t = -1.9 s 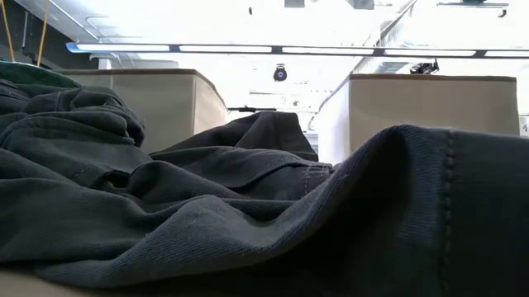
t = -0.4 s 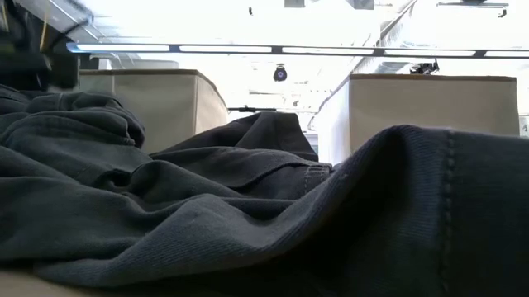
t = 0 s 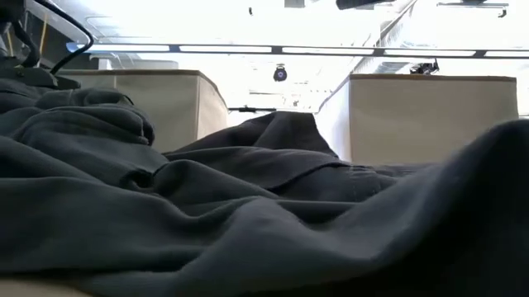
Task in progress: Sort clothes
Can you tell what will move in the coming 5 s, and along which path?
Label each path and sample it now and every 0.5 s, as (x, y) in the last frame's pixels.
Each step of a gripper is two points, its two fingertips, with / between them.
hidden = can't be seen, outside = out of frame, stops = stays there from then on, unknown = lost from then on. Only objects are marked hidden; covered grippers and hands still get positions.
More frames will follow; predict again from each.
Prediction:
green sock: hidden (70, 43) (136, 12) (145, 2) hidden hidden hidden hidden hidden hidden hidden
dark gray garment: (260, 202) (264, 186) (264, 183) (264, 183) (264, 183) (264, 183) (264, 183) (264, 183) (264, 183) (264, 183) (264, 188)
robot's left gripper: (12, 184)/(18, 179) (82, 103)/(82, 102) outside outside (162, 78)/(162, 78) (154, 142)/(154, 142) (158, 152)/(163, 154) (162, 75)/(171, 72) outside outside outside
robot's right gripper: outside/(339, 5) (353, 10)/(338, 24) (353, 11)/(339, 24) (355, 14)/(340, 26) (355, 14)/(340, 26) (355, 13)/(340, 26) (355, 15)/(341, 28) (341, 15)/(331, 29) (274, 4)/(270, 34) outside/(200, 52) (68, 129)/(127, 142)

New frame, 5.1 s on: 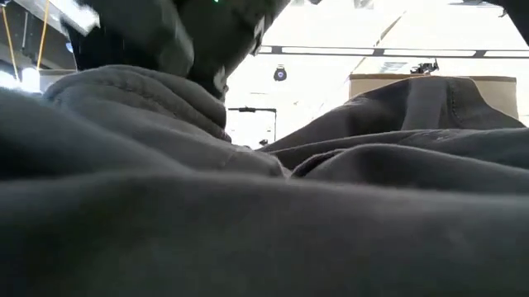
dark gray garment: (264, 190) (278, 200) (261, 153) (279, 147) (264, 128) (244, 107) (235, 120) (221, 141) (215, 161) (217, 164) (217, 170)
robot's right gripper: (71, 181)/(128, 178) (170, 214)/(177, 210) (206, 34)/(207, 33) (298, 7)/(300, 7) (233, 56)/(235, 58) outside outside (255, 97)/(257, 99) (233, 108)/(250, 125) (202, 36)/(224, 54) (217, 220)/(239, 217)

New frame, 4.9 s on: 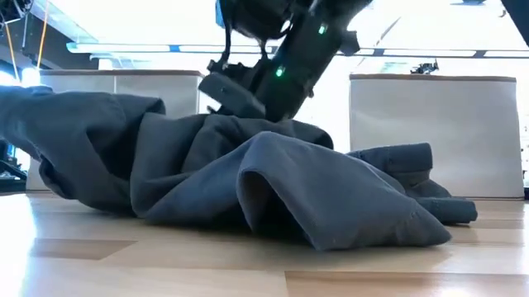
dark gray garment: (219, 169) (211, 173) (248, 167) (260, 129) (244, 151) (264, 163) (264, 163) (267, 174) (229, 170) (163, 151) (129, 144)
robot's left gripper: outside outside outside outside outside (118, 2)/outside (120, 21)/(110, 11) (108, 34)/(97, 26) outside outside outside
robot's right gripper: (214, 192)/(237, 191) (205, 241)/(221, 234) (211, 89)/(215, 90) outside (211, 110)/(223, 114) (244, 62)/(261, 67) (211, 31)/(231, 51) (237, 204)/(247, 189) (217, 236)/(220, 233) (139, 123)/(143, 123) (145, 77)/(149, 81)

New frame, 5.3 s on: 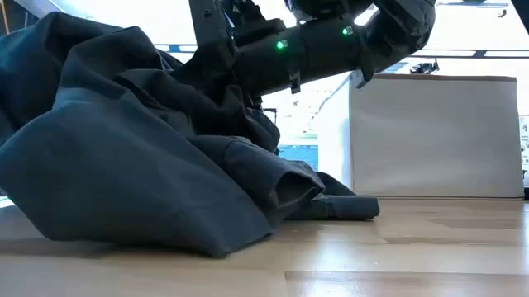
dark gray garment: (136, 148) (165, 177) (203, 188) (178, 184) (155, 138) (145, 66) (136, 8) hidden hidden hidden hidden
robot's left gripper: outside (151, 119)/(111, 132) (156, 198)/(122, 219) (138, 208)/(136, 209) (136, 21)/(135, 21) outside outside (144, 87)/(144, 87) (160, 146)/(160, 146) (171, 123)/(176, 122) (157, 72)/(164, 69)
robot's right gripper: (156, 92)/(160, 95) (162, 112)/(165, 114) (174, 145)/(183, 151) (211, 118)/(234, 128) outside outside outside outside outside outside outside

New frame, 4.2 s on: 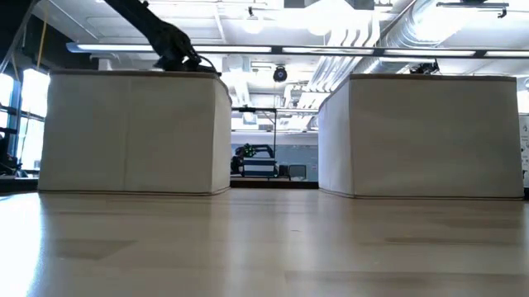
robot's left gripper: (172, 150)/(173, 150) (173, 80)/(179, 77) (142, 122)/(147, 120) (131, 155)/(137, 156) (145, 67)/(151, 65) outside outside outside outside outside (132, 7)/outside
robot's right gripper: outside outside outside outside outside outside outside (330, 4)/(330, 4) (396, 4)/(396, 4) (442, 9)/(442, 9) (439, 23)/(439, 23)

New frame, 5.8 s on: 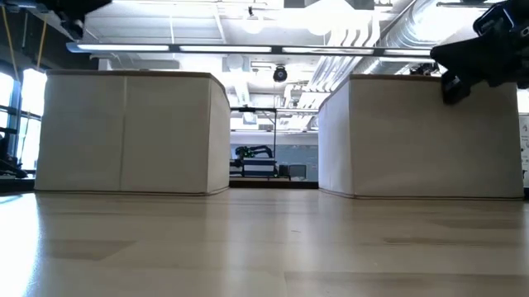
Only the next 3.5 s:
robot's left gripper: outside outside (123, 38)/(121, 36) (128, 56)/(128, 56) stops
robot's right gripper: (431, 54)/(431, 54) (432, 65)/(432, 65) stops

